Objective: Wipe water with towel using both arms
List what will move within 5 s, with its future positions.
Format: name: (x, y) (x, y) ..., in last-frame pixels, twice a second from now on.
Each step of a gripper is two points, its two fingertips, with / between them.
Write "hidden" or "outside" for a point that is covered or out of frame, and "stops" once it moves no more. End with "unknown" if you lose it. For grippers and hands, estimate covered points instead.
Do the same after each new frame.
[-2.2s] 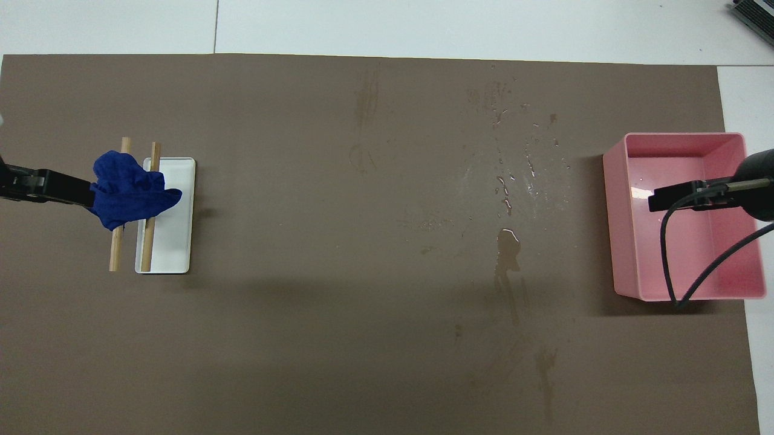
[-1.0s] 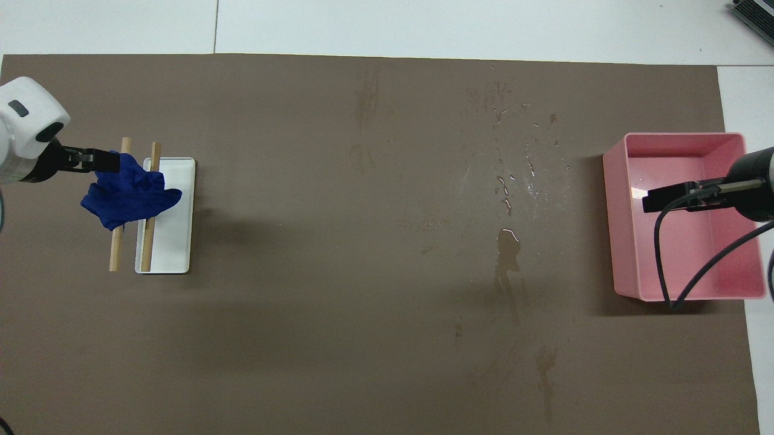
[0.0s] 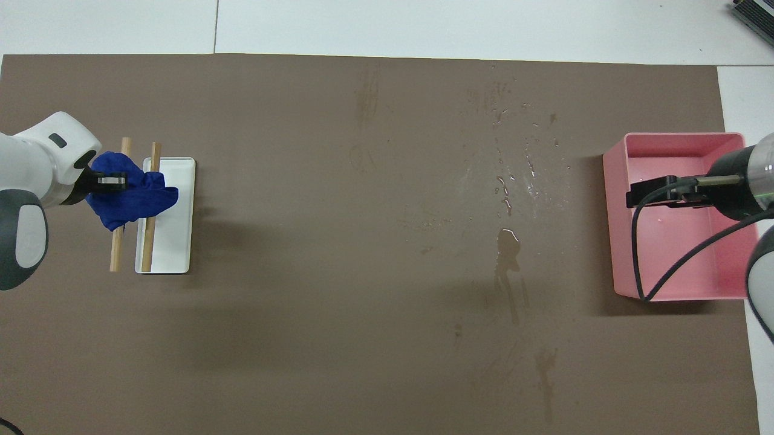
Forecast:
blue towel: (131, 192) (146, 196) (231, 193) (321, 191) (382, 193) (404, 194) (409, 195) (407, 194) (409, 201) (448, 226) (513, 243)
robot's left gripper: (122, 187)/(107, 188) (153, 180)/(144, 187) (215, 176)/(213, 188) (293, 182)/(291, 195) (377, 185)/(375, 198) (407, 182)/(406, 195) (403, 177)/(402, 191) (403, 173)/(403, 187) (389, 150)/(386, 197) (330, 155)/(297, 198) (236, 163)/(181, 173)
robot's right gripper: (693, 200)/(631, 199) (630, 208)/(584, 178) (547, 190)/(531, 134) (460, 195)/(454, 134) (420, 195)/(420, 134) (407, 200)/(406, 141) (400, 188)/(398, 155) (399, 174)/(398, 167) (394, 181)/(393, 174) (447, 213)/(443, 208) (513, 227)/(507, 225)

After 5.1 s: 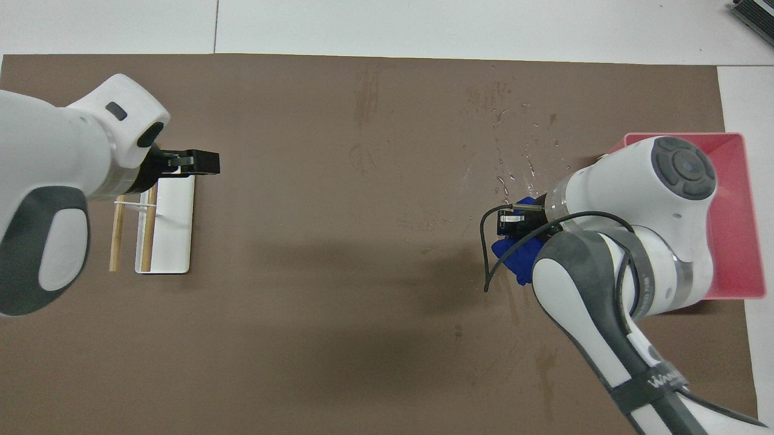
blue towel: (522, 245) (514, 273) (509, 275) (505, 271) (503, 268) (502, 265) (501, 260) (504, 248) (502, 251) (502, 262) (501, 270)
robot's left gripper: (217, 166)/(160, 171) (110, 198)/(46, 192) (106, 210)/(39, 203) stops
robot's right gripper: (515, 233)/(509, 232) (510, 273)/(505, 273) (505, 274)/(500, 274) (494, 257)/(491, 257) (492, 256)/(492, 256) (492, 256)/(492, 256) (492, 254)/(492, 254) (506, 216)/(506, 216) (504, 220)/(504, 220) (515, 254)/(515, 254) (512, 257)/(512, 257)

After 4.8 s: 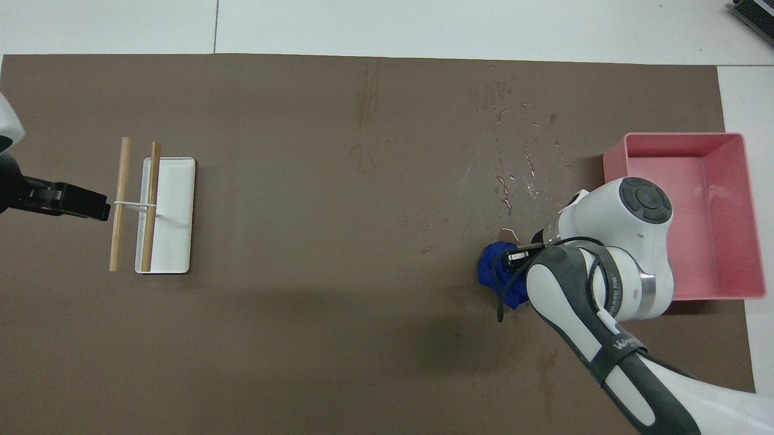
blue towel: (503, 273) (500, 263) (501, 242) (506, 220) (514, 207) (524, 197) (536, 190) (585, 190) (632, 195) (666, 201) (702, 207)
robot's right gripper: (518, 265)/(518, 265) (507, 242)/(507, 242) (513, 204)/(513, 204) (518, 185)/(518, 185) (534, 168)/(534, 168) (547, 158)/(547, 158) (567, 151)/(567, 151) (615, 154)/(615, 154) (678, 165)/(678, 165) outside outside

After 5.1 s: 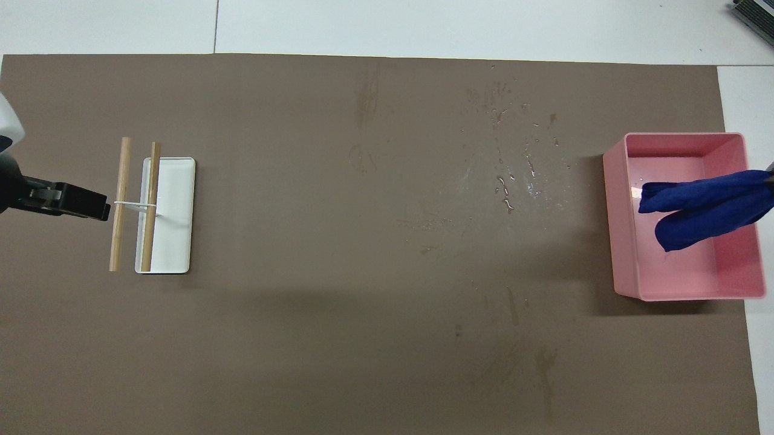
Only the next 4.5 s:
blue towel: (708, 208) (685, 210) (659, 219) stops
robot's right gripper: outside outside/(771, 182) outside/(753, 192) (764, 190)/(697, 207) (744, 209)/(678, 215) (717, 202)/(649, 194) (713, 199)/(646, 192) (707, 196)/(640, 190) (715, 185)/(648, 183) (713, 185)/(646, 183)

